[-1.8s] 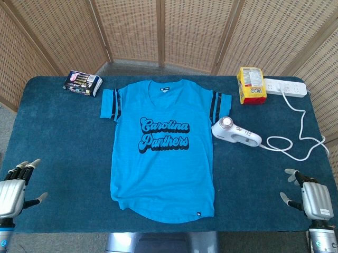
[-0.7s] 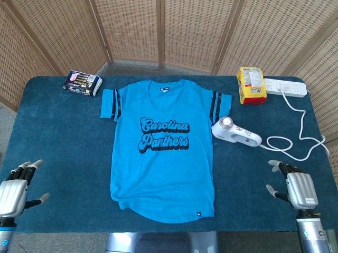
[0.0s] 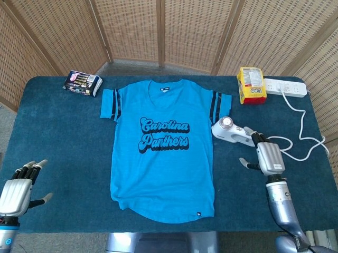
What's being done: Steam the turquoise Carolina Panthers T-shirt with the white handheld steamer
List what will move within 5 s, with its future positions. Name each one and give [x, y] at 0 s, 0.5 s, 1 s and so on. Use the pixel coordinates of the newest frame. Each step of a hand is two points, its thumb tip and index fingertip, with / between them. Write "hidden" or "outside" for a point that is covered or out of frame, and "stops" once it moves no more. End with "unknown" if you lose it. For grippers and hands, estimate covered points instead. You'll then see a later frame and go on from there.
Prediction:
right robot hand: [240, 159]/[245, 128] [238, 145]/[245, 114] [240, 142]/[245, 112] [243, 141]/[246, 112] [249, 139]/[251, 110] [255, 137]/[258, 106] [252, 137]/[254, 108] [250, 137]/[251, 110] [249, 136]/[249, 113] [248, 135]/[248, 119] [247, 134]/[247, 122]

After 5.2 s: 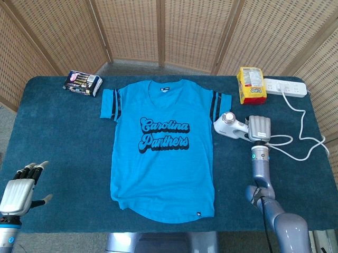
white handheld steamer: [237, 128] [238, 129] [240, 129] [242, 129] [244, 129] [241, 129] [234, 131] [224, 139] [219, 144] [210, 152] [199, 161]
left robot hand: [51, 195]/[48, 162] [64, 195]/[66, 161] [91, 204]/[100, 178] [109, 206]/[117, 184] [118, 206]/[126, 189] [120, 204]/[126, 191] [117, 201]/[124, 190] [115, 198]/[121, 189] stops
right robot hand: [246, 134]/[246, 122] [246, 135]/[247, 123] [248, 136]/[249, 123] [251, 136]/[252, 124] [253, 137]/[254, 124] [249, 137]/[251, 124] [242, 140]/[244, 126] [234, 147]/[236, 132] [229, 152]/[230, 137] [222, 159]/[220, 144] [211, 167]/[208, 152]

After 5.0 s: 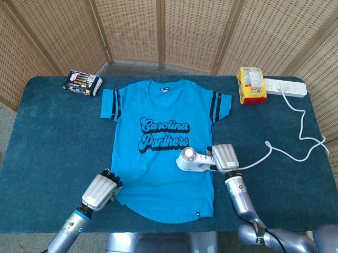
white handheld steamer: [199, 161] [187, 166] [185, 167] [192, 164] [184, 166] [179, 169] [182, 171] [183, 177] [181, 176] [183, 165] [188, 153]
right robot hand: [211, 167]/[208, 152] [200, 171]/[195, 157] [198, 171]/[193, 157] [205, 168]/[200, 154] [196, 170]/[190, 156] [191, 173]/[186, 159] [195, 176]/[189, 162] [196, 181]/[190, 168] [195, 180]/[188, 166] [197, 169]/[191, 156] [201, 157]/[195, 144]

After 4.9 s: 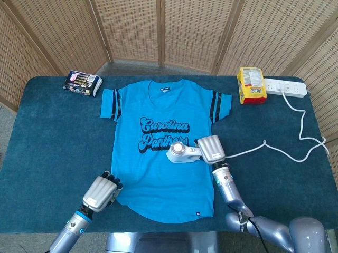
white handheld steamer: [188, 153] [188, 151] [183, 163] [184, 167] [191, 156] [196, 150] [186, 159] [180, 171] [183, 168] [189, 163] [207, 150]
right robot hand: [201, 158]/[195, 144] [201, 155]/[195, 142] [196, 168]/[189, 155] [197, 172]/[190, 159] [204, 161]/[197, 148] [209, 155]/[202, 142] [199, 164]/[192, 151] [194, 175]/[186, 162] [197, 172]/[189, 159] [203, 167]/[196, 153] [219, 154]/[216, 140]

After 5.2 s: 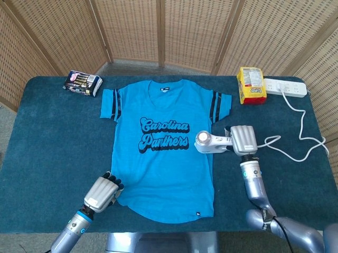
white handheld steamer: [217, 143] [233, 131] [241, 125] [241, 127] [239, 128] [239, 130] stops
left robot hand: [115, 200]/[120, 191] [116, 200]/[121, 192] [115, 201]/[120, 192] [115, 201]/[120, 192] [115, 201]/[120, 192] [115, 201]/[121, 193] [116, 203]/[122, 193] [110, 205]/[118, 186] [87, 201]/[93, 167] [48, 199]/[43, 164] [30, 204]/[21, 170]
right robot hand: [228, 148]/[226, 133] [243, 136]/[244, 121] [249, 131]/[252, 118] [248, 133]/[251, 119] [245, 136]/[247, 121] [243, 138]/[244, 116] [237, 140]/[242, 116] [233, 148]/[239, 122] [242, 161]/[248, 134] [254, 173]/[262, 152] [262, 181]/[269, 163]

